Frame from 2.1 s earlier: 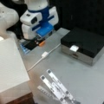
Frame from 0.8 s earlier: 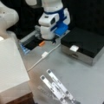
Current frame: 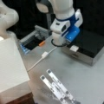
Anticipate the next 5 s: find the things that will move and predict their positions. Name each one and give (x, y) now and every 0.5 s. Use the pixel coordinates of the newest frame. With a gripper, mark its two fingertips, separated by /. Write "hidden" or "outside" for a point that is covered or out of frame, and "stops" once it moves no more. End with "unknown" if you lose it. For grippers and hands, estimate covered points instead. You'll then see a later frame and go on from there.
gripper: (66, 44)/(75, 35) (71, 44)/(79, 34) (71, 49)/(78, 37) (71, 53)/(77, 41) (73, 56)/(77, 43) (74, 53)/(78, 41) (74, 52)/(78, 40) (72, 55)/(76, 43) (71, 56)/(75, 44) (72, 55)/(76, 43) (72, 54)/(76, 43)

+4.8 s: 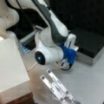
black jewelry box lid with grey lining: (84, 39) (84, 39) (84, 39) (85, 39) (85, 37) (86, 34) (87, 31) (88, 28) (89, 26) (91, 24) (92, 22)
gripper: (72, 54)/(76, 43) (73, 53)/(76, 43) (75, 48)/(76, 46) (75, 47)/(76, 46) (76, 43)/(76, 42) (78, 37)/(78, 36) (80, 32)/(80, 30) (82, 25)/(82, 23) (85, 19)/(85, 18) (88, 14)/(88, 13) (92, 10)/(92, 9)

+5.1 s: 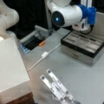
black jewelry box lid with grey lining: (92, 22) (93, 21) (94, 21) (94, 20) (95, 19) stops
gripper: (92, 10)/(93, 9) (95, 12)/(97, 5) (98, 15)/(100, 0) (98, 13)/outside (98, 13)/outside (98, 12)/outside (90, 13)/outside (79, 18)/(83, 3) (71, 24)/(76, 10) (59, 27)/(65, 15) (51, 31)/(58, 21)

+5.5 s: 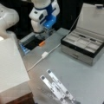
gripper: (45, 32)/(53, 23) (39, 34)/(47, 26) (36, 37)/(44, 30) (37, 36)/(43, 32) (39, 36)/(40, 35) (42, 38)/(42, 38) (44, 41)/(44, 41) (45, 45)/(46, 45) (46, 48)/(46, 48) (47, 50)/(47, 50) (47, 52)/(47, 52)

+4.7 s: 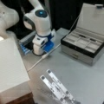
gripper: (47, 50)/(47, 50) (48, 53)/(48, 53) (50, 54)/(50, 54) (47, 53)/(47, 53) (46, 51)/(46, 51) (46, 49)/(46, 49) (46, 47)/(46, 47) (45, 44)/(45, 44) (41, 43)/(45, 39) (40, 41)/(48, 34) (47, 43)/(56, 35)

